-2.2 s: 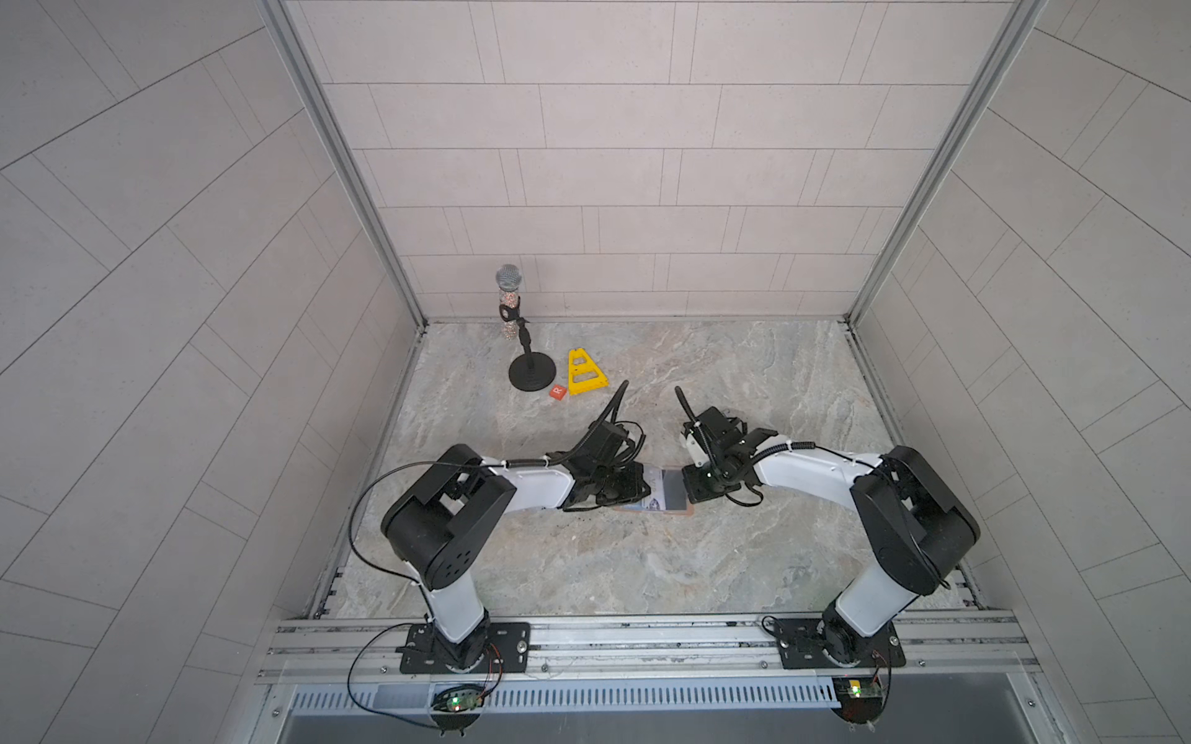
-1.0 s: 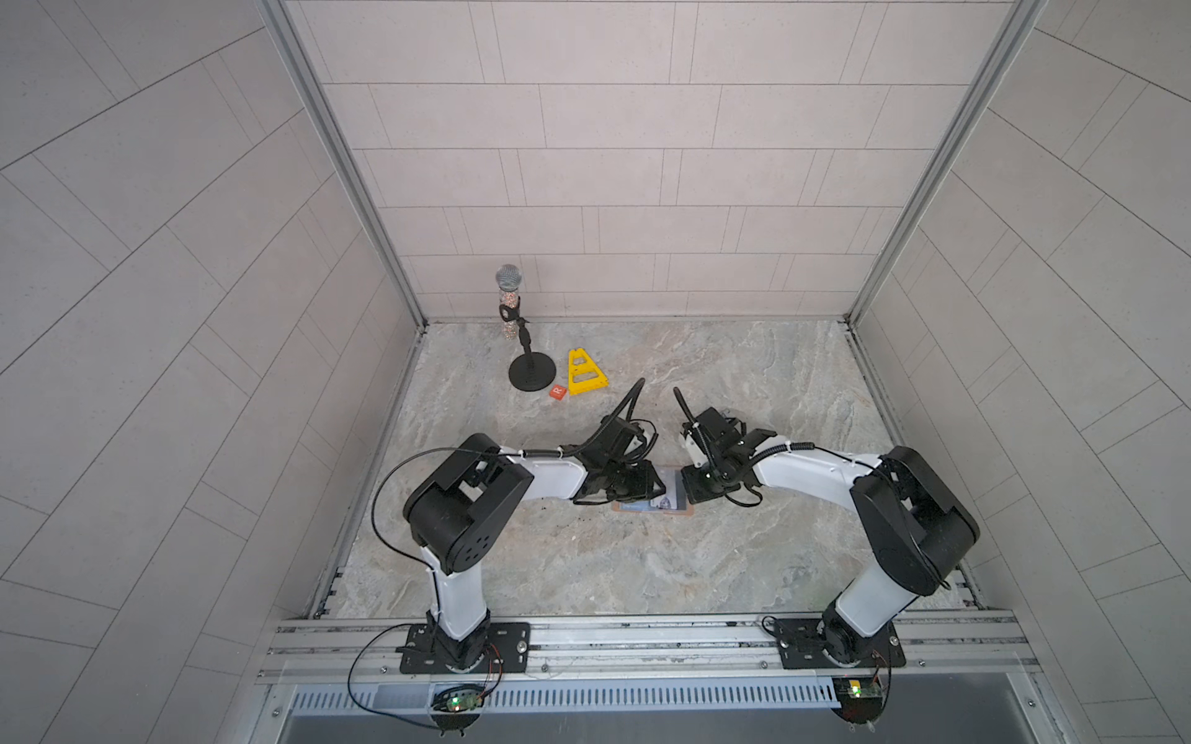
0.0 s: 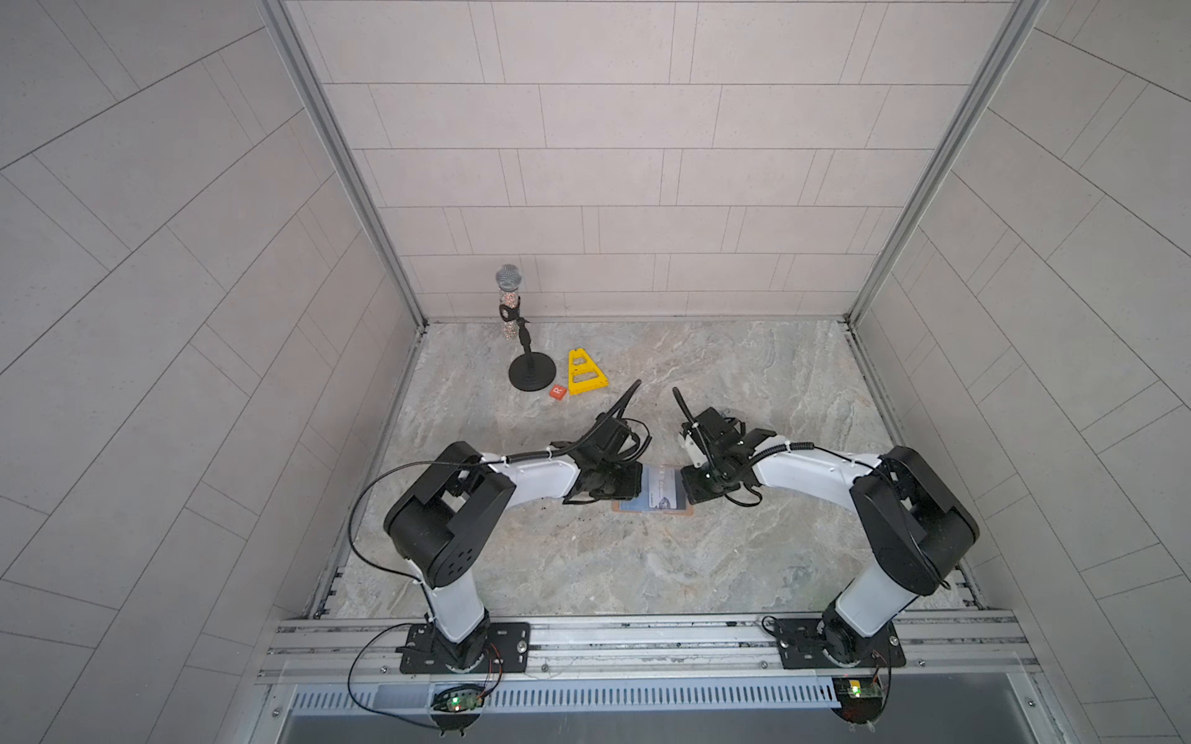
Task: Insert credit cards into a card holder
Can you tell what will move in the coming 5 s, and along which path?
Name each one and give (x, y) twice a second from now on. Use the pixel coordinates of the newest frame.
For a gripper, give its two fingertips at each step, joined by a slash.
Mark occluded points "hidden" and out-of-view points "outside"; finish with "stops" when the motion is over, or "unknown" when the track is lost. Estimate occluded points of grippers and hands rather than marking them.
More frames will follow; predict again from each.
right gripper: (687, 493)/(690, 502) (687, 493)/(690, 502) (687, 493)/(690, 502) (687, 493)/(690, 502) (687, 493)/(690, 502) (687, 494)/(691, 503) (690, 497)/(694, 506) (679, 495)/(682, 505) (667, 494)/(671, 505) (655, 493)/(659, 504) (677, 471)/(682, 485)

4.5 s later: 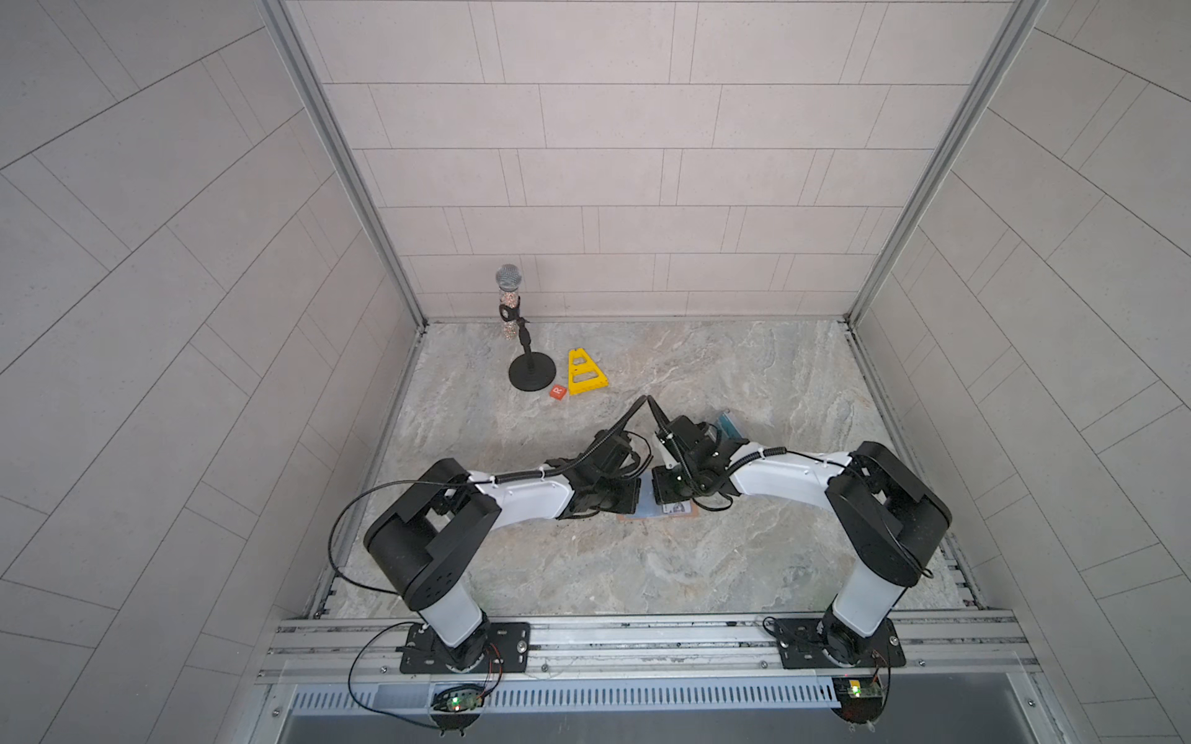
left gripper: (638, 498)/(635, 510) (638, 489)/(633, 500) (637, 480)/(632, 491) (651, 466)/(646, 477) (689, 446)/(684, 454) (713, 433)/(709, 440) stops
right gripper: (655, 493)/(659, 504) (677, 471)/(682, 485) (699, 450)/(706, 465) (716, 434)/(723, 449) (723, 425)/(731, 438) (728, 422)/(735, 433) stops

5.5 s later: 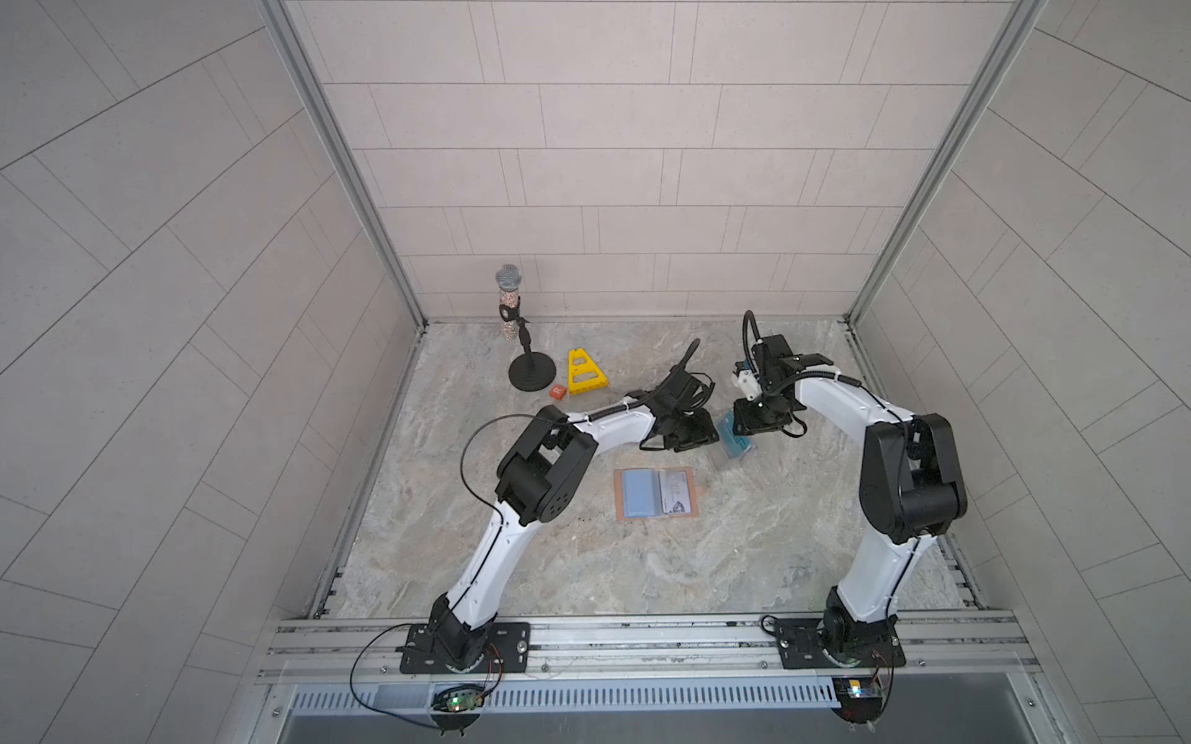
teal card: (735, 433) (739, 432) (740, 430) (747, 423) (756, 413) (740, 435) (703, 466) (681, 481) (674, 485) (667, 489) (661, 489)
left gripper: (718, 433)/(715, 441) (718, 433)/(715, 441) (718, 433)/(715, 441) (722, 423)/(718, 432) (727, 408)/(723, 418) (681, 438)/(675, 449) (641, 481)/(634, 494) (633, 484)/(627, 497) stops
right gripper: (735, 428)/(741, 435) (739, 424)/(742, 432) (740, 421)/(744, 429) (747, 416)/(750, 422) (757, 409)/(759, 415) (742, 434)/(744, 440) (704, 465)/(706, 471) (683, 477)/(684, 483) (674, 482)/(676, 488) (665, 487)/(667, 492) (659, 484)/(661, 490)

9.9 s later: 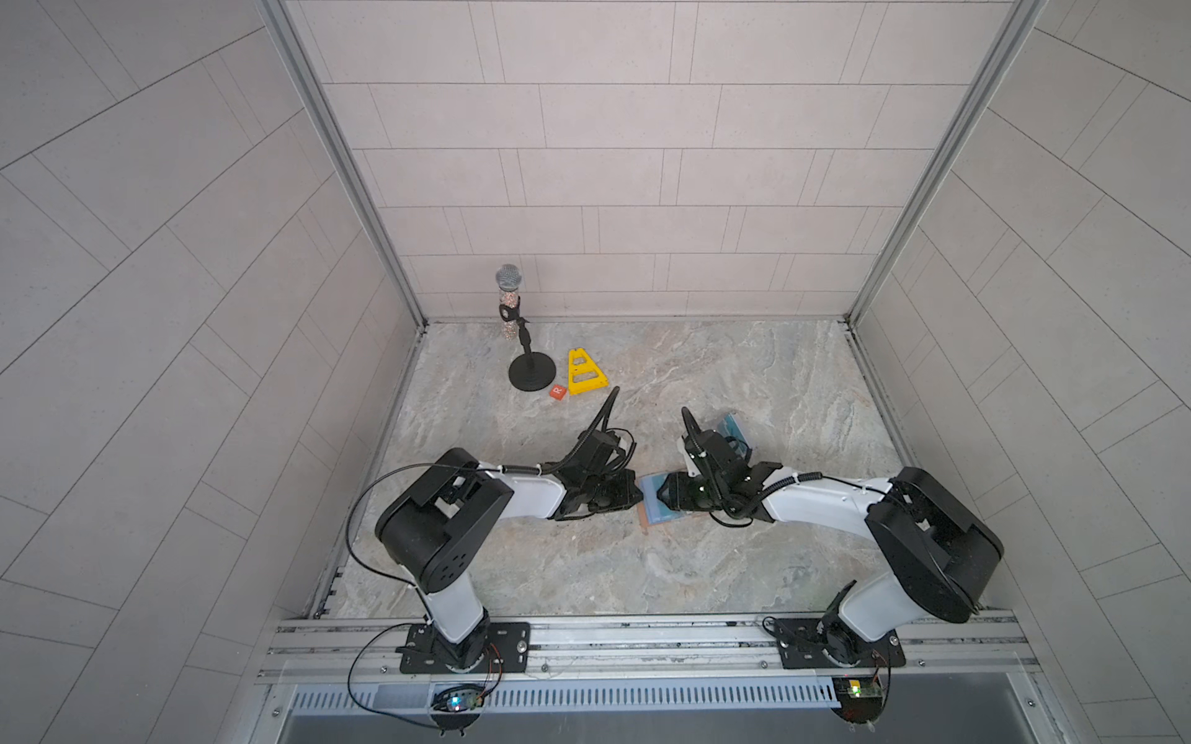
right gripper: (657, 493)/(659, 498) (661, 489)/(668, 504) (677, 487)/(683, 500) (676, 492)/(681, 503) stops

